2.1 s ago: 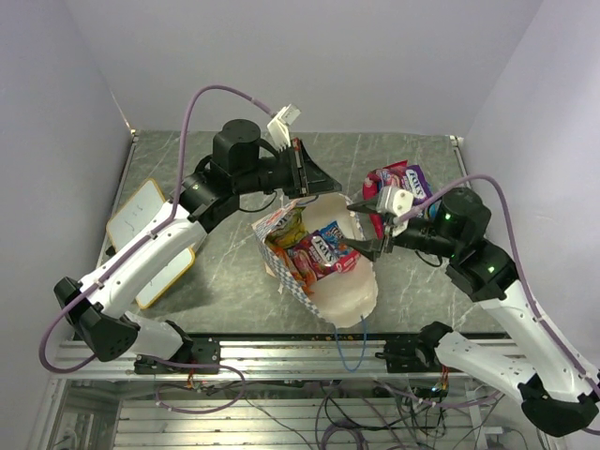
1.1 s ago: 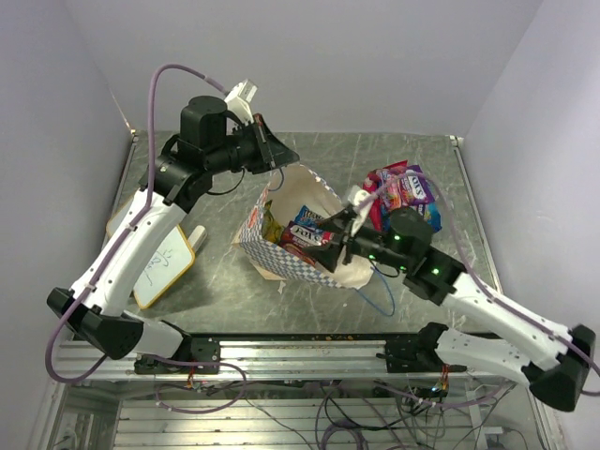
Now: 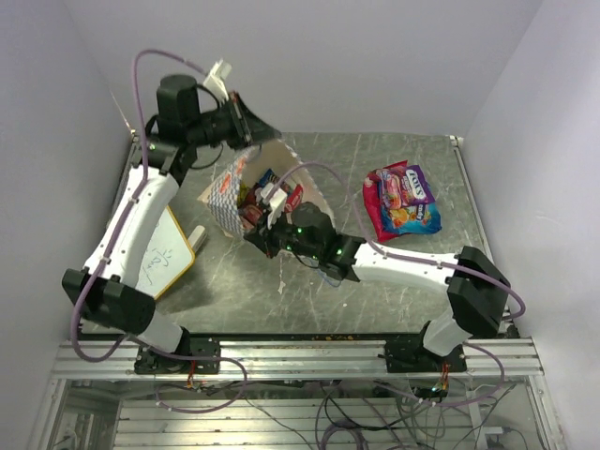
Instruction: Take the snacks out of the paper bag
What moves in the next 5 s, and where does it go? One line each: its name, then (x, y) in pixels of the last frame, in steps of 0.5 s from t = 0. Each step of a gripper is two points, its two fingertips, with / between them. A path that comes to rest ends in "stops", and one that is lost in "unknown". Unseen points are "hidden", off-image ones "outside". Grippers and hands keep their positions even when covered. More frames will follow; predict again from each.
checkered paper bag: (262, 197) (279, 217) (279, 229) (279, 234) (280, 236) (281, 236) (283, 236) (282, 233) (284, 228) stops
orange snack packet: (250, 215) (249, 235) (249, 238) (247, 238) (245, 235) (254, 233) (291, 232) (329, 209) (365, 189) (402, 166) hidden
purple Fox's candy packet: (262, 202) (274, 225) (278, 230) (282, 233) (283, 233) (279, 238) (275, 245) stops
green-yellow Fox's candy packet: (246, 195) hidden (265, 216) (265, 216) (262, 217) (261, 217) (255, 219) stops
small blue candy packet: (269, 182) hidden (303, 220) stops
small red candy packet: (294, 197) (305, 218) (309, 234) (310, 242) (310, 241) (312, 234) hidden (308, 232) stops
robot's left gripper: (282, 135)/(282, 135) (299, 196)/(299, 196) (296, 200)/(296, 200) (295, 197)/(295, 197) (296, 197)/(296, 197) (292, 193)/(292, 193) (290, 192)/(290, 192) (292, 194)/(292, 194) (293, 200)/(293, 200) (286, 210)/(286, 210) (285, 197)/(285, 197)
robot's right gripper: (243, 237)/(244, 236) (246, 280)/(251, 271) (270, 281)/(275, 250) (253, 270)/(259, 248) (252, 252)/(256, 245) (263, 244)/(263, 242) (302, 230)/(303, 229) (346, 208)/(347, 207) (383, 187)/(384, 186) (408, 165)/(409, 165) (431, 164)/(432, 164)

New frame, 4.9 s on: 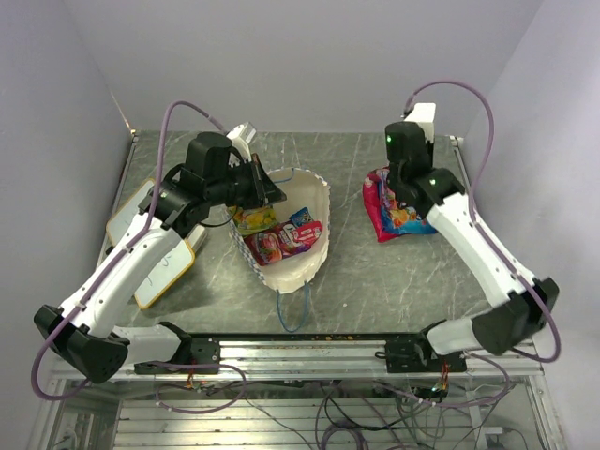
orange snack packet: hidden (445, 246) (418, 238) (403, 234) stops
robot's right gripper: (424, 159)/(425, 159) (452, 219)/(453, 219) (421, 222)/(422, 223) (410, 186)/(428, 206) (323, 226)/(340, 208) (272, 279)/(273, 242) (276, 268)/(273, 244) (277, 278)/(272, 254) (271, 273)/(268, 247) (266, 257)/(264, 246) (266, 243)/(266, 242)

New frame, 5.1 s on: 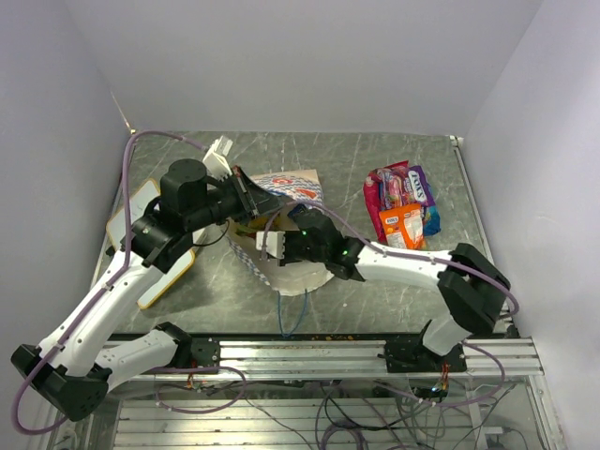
purple Fox's candy packet: hidden (294, 249) (304, 256) (335, 243) (383, 224) (412, 236) (412, 244) (420, 249) (435, 266) stops
robot's left gripper: (284, 202)/(284, 202) (283, 203)/(283, 203) (281, 205)/(281, 205) (279, 206)/(279, 206) (277, 207)/(277, 207) (279, 208)/(279, 208) (284, 215)/(284, 215) (287, 222)/(287, 222) (290, 222)/(290, 222) (290, 227)/(290, 227) (292, 221)/(292, 221)
robot's right gripper: (271, 244)/(271, 242) (282, 240)/(283, 239) (295, 243)/(296, 241) (327, 232)/(327, 231) (388, 191)/(389, 191) (433, 207)/(435, 207) (430, 218)/(431, 219) (424, 220)/(425, 221) (423, 214)/(438, 232) (383, 213)/(402, 226) (295, 279)/(316, 261)

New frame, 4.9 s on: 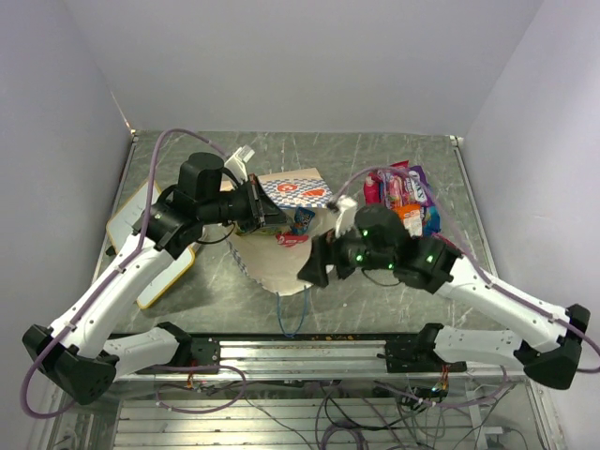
green-yellow Fox's candy packet: (261, 217) (260, 217) (258, 218) (257, 218) hidden hidden hidden (270, 232) (270, 227) (279, 219) (306, 226)
small blue candy packet: (302, 221) (303, 219) (303, 219) (302, 219) (301, 216) (299, 211) (304, 216) (322, 228) (322, 230) (307, 222) hidden
small red candy packet: (292, 239) (291, 238) (293, 237) (293, 237) (291, 233) hidden hidden (297, 268) (299, 262) hidden hidden
robot's left gripper: (292, 221)/(292, 221) (290, 212)/(290, 212) (290, 205)/(290, 205) (292, 204)/(292, 204) (290, 203)/(290, 203) (284, 199)/(284, 199) (278, 196)/(278, 196) (281, 193)/(281, 193) (284, 193)/(284, 193) (278, 189)/(278, 189) (281, 185)/(281, 185)
robot's right gripper: (299, 274)/(321, 260) (274, 277)/(291, 249) (252, 240)/(270, 225) (241, 227)/(267, 208) (237, 215)/(259, 199) (249, 207)/(252, 205) (264, 225)/(267, 221) (275, 241)/(278, 237) (266, 231)/(269, 226) (275, 228)/(278, 223) (305, 238)/(307, 232)

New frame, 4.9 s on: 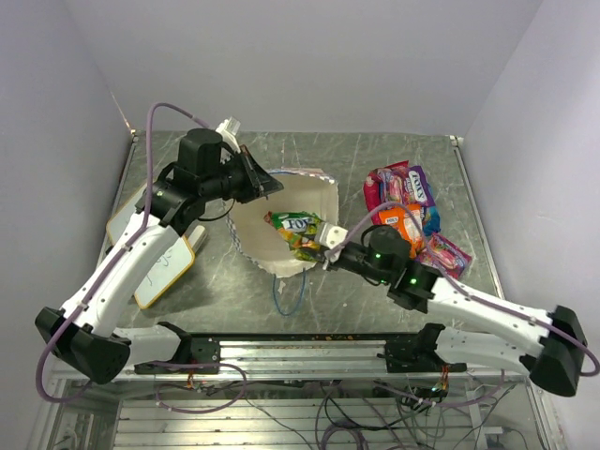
green-yellow Fox's candy packet: (297, 233) (338, 197) hidden (425, 254) (428, 252) stops
robot's left gripper: (281, 186)/(281, 186) (280, 190)/(280, 190) (276, 194)/(276, 194) (283, 197)/(283, 197) (289, 194)/(289, 194) (289, 201)/(289, 201) (286, 199)/(286, 199) (284, 198)/(284, 198) (285, 192)/(285, 192) stops
robot's right gripper: (299, 242)/(301, 236) (357, 177)/(364, 174) (435, 196)/(441, 199) (425, 233)/(430, 236) (404, 204)/(429, 221) (328, 214)/(354, 216) (287, 253)/(305, 227) (284, 268)/(294, 246) (286, 241)/(297, 223) (289, 236)/(301, 218) (299, 232)/(301, 228)

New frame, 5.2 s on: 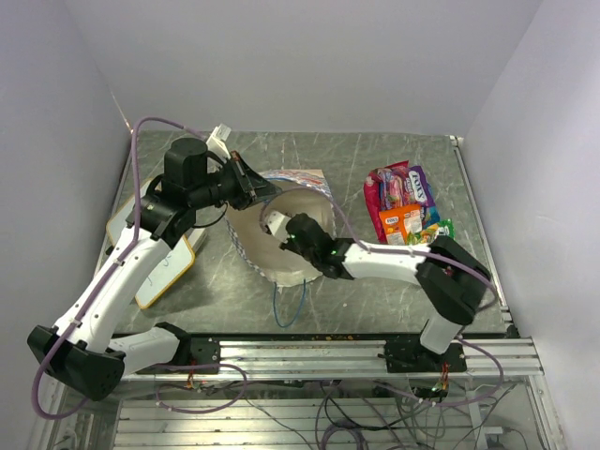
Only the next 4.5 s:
checkered paper bag: (282, 226) (284, 222) (285, 214) (286, 209) (285, 215) (285, 220) (286, 220) (286, 220) (285, 222) (283, 224)
small blue candy packet: hidden (293, 231) (326, 200) hidden hidden hidden hidden (417, 221) stops
robot's right gripper: (299, 234)/(300, 233) (290, 248)/(290, 247) (329, 220)/(330, 219) (379, 160)/(381, 159) (410, 190)/(411, 190) (401, 212)/(417, 211) (373, 202)/(391, 202) (310, 232)/(324, 219) (277, 253)/(290, 236) (273, 241)/(286, 224)

